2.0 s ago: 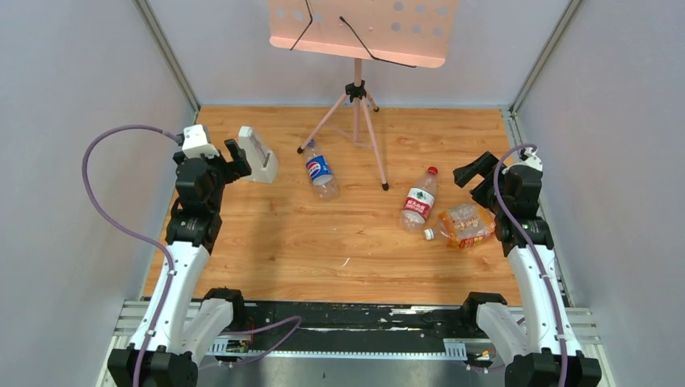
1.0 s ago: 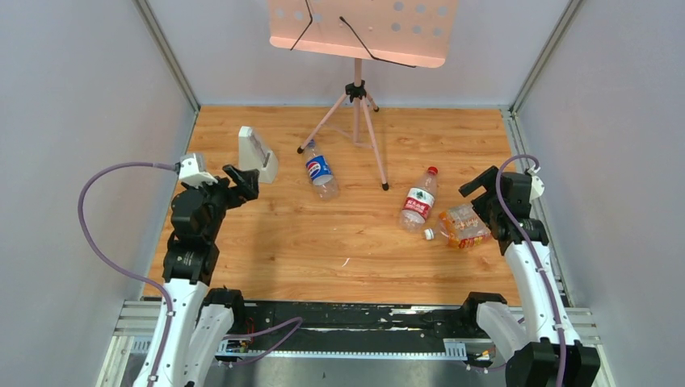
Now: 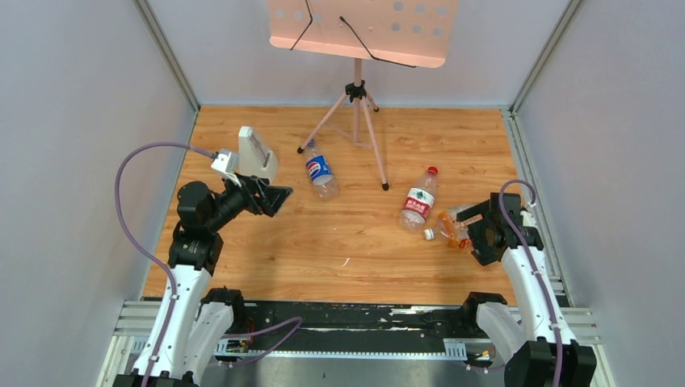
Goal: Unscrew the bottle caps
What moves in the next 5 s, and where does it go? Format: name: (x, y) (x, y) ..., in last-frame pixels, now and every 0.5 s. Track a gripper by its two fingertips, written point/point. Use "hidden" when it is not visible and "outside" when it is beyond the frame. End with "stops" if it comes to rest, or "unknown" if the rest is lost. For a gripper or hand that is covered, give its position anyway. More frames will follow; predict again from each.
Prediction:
crushed orange-label bottle: (463, 227) (463, 227) (460, 219) (459, 212) (457, 210) (454, 204) (433, 195) (364, 223) (349, 234) stops
white bottle cap: (428, 234) (428, 234) (430, 234) (432, 233) (430, 231) (433, 229) (420, 229) (380, 261) (378, 264) (384, 245) (387, 239)
robot's left gripper: (268, 180)/(290, 187) (271, 180)/(292, 188) (273, 177)/(293, 185) (275, 178)/(294, 186) (280, 180)/(298, 188) (294, 184)/(312, 195) (309, 185)/(326, 199) (330, 185)/(344, 198) (335, 194)/(347, 208) (340, 209)/(347, 222) (342, 212)/(350, 223)
robot's right gripper: (459, 220)/(473, 251) (456, 230)/(469, 255) (461, 230)/(467, 242) (467, 227)/(468, 229) (461, 223)/(470, 234) (467, 216)/(468, 217) (457, 188)/(458, 189) (383, 222)/(384, 222) (367, 226)/(368, 225) (364, 218)/(365, 217) (366, 220)/(373, 202)

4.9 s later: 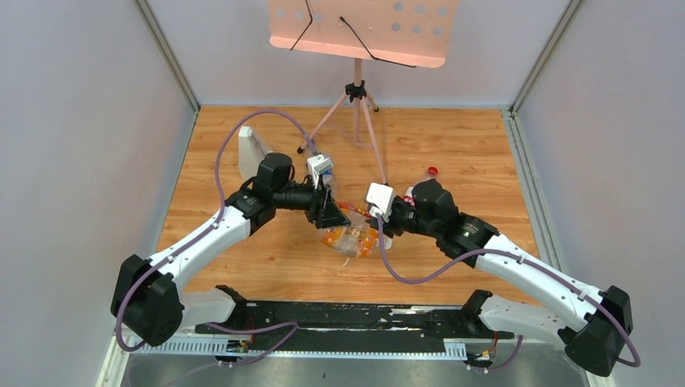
crushed orange-label bottle: (351, 232) (348, 219) (345, 206) (345, 207) (352, 213) (356, 220) (351, 224) (340, 223) (333, 223) stops
white bottle cap: (387, 242) (384, 219) (380, 195) (381, 194) (384, 193) (383, 193) (375, 196) (370, 197) (369, 203) (371, 212) (370, 214)
robot's left gripper: (343, 212)/(351, 223) (326, 201)/(339, 212) (326, 193)/(337, 204) (328, 193)/(337, 205) (321, 196)/(337, 212) (338, 199)/(352, 218) (349, 213)/(358, 225) (341, 213)/(348, 221) (335, 216)/(340, 227) stops
robot's right gripper: (366, 221)/(371, 208) (374, 200)/(399, 193) (377, 192)/(389, 204) (376, 184)/(378, 191) (383, 186)/(388, 191) (375, 189)/(382, 190) (369, 193)/(376, 194) (375, 189)/(386, 194) (376, 202)/(382, 207) (371, 211)/(375, 215) (370, 211)/(373, 214)

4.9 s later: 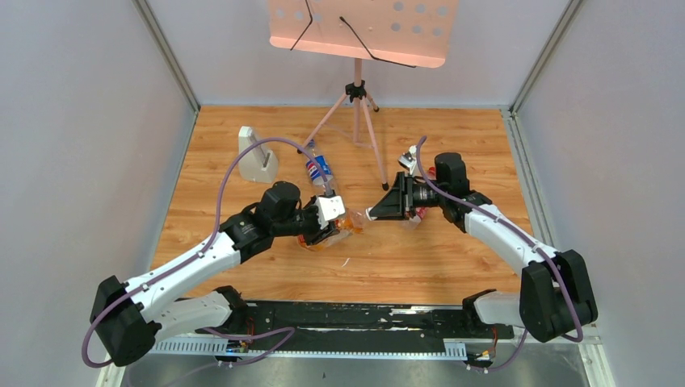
robot's right gripper: (370, 212)/(373, 214) (367, 216)/(370, 217) (371, 230)/(373, 223) (369, 226)/(373, 212) (365, 215)/(370, 216) (364, 212)/(367, 213) (368, 220)/(369, 215) (370, 224)/(373, 209) (367, 210)/(374, 211) stops

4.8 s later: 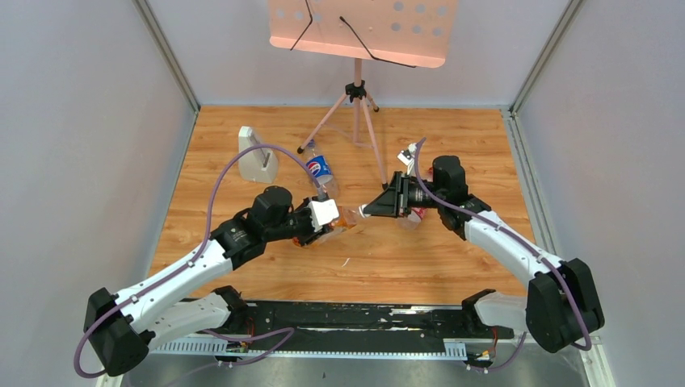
robot's left gripper: (329, 217)/(333, 230) (334, 222)/(337, 235) (338, 229)/(340, 242) (329, 219)/(333, 232) (330, 215)/(334, 228) (333, 218)/(337, 231) (335, 229)/(337, 242) (333, 226)/(336, 238) stops
robot's right gripper: (365, 210)/(367, 211) (370, 219)/(371, 215) (375, 231)/(375, 218) (371, 210)/(378, 205) (365, 207)/(369, 210) (368, 213)/(370, 210) (372, 227)/(372, 219) (371, 225)/(373, 210) (365, 211)/(370, 212) (362, 206)/(365, 208) (366, 213)/(368, 210)

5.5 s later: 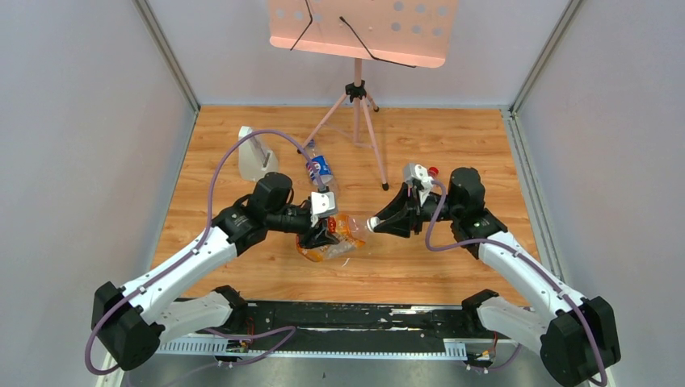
crushed orange-label bottle: (333, 236) (335, 239) (337, 241) (331, 233) (323, 223) (301, 209) (285, 200) (276, 194) (282, 197) (293, 202) (302, 203)
white bottle cap: (374, 223) (375, 227) (377, 231) (378, 222) (379, 208) (370, 206) (361, 211) (356, 214) (361, 208) stops
robot's left gripper: (338, 230)/(339, 243) (339, 234)/(340, 246) (341, 236)/(341, 248) (342, 239)/(342, 251) (336, 231)/(338, 243) (299, 198)/(309, 208) (277, 189)/(289, 197) (270, 189)/(283, 195) (277, 191)/(289, 198) (291, 194)/(302, 202) (294, 193)/(305, 202)
robot's right gripper: (373, 227)/(372, 218) (375, 233)/(375, 223) (377, 236)/(376, 226) (380, 240)/(378, 229) (377, 230)/(377, 219) (369, 201)/(373, 198) (348, 224)/(354, 224) (353, 211)/(360, 211) (357, 207)/(366, 207) (354, 206)/(369, 206) (358, 186)/(375, 187)

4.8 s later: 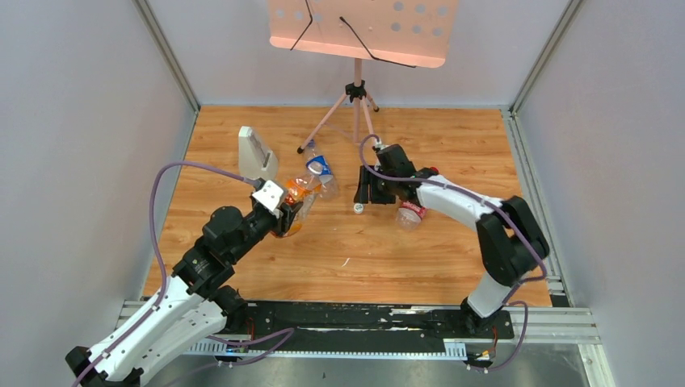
crushed orange-label bottle: (296, 202) (312, 204) (329, 213) (335, 217) (334, 216) (344, 207) (367, 190) (381, 186) stops
robot's left gripper: (292, 193)/(303, 202) (306, 196)/(316, 205) (328, 204)/(335, 215) (335, 207)/(341, 218) (334, 206)/(340, 217) (326, 194)/(343, 221) (311, 184)/(334, 208) (305, 184)/(329, 206) stops
robot's right gripper: (357, 199)/(372, 200) (360, 181)/(376, 179) (356, 189)/(365, 183) (353, 190)/(359, 187) (354, 191)/(358, 188) (358, 191)/(363, 189) (379, 167)/(389, 165) (385, 167)/(395, 167) (380, 166)/(390, 165) (375, 168)/(392, 166) (366, 168)/(391, 165)

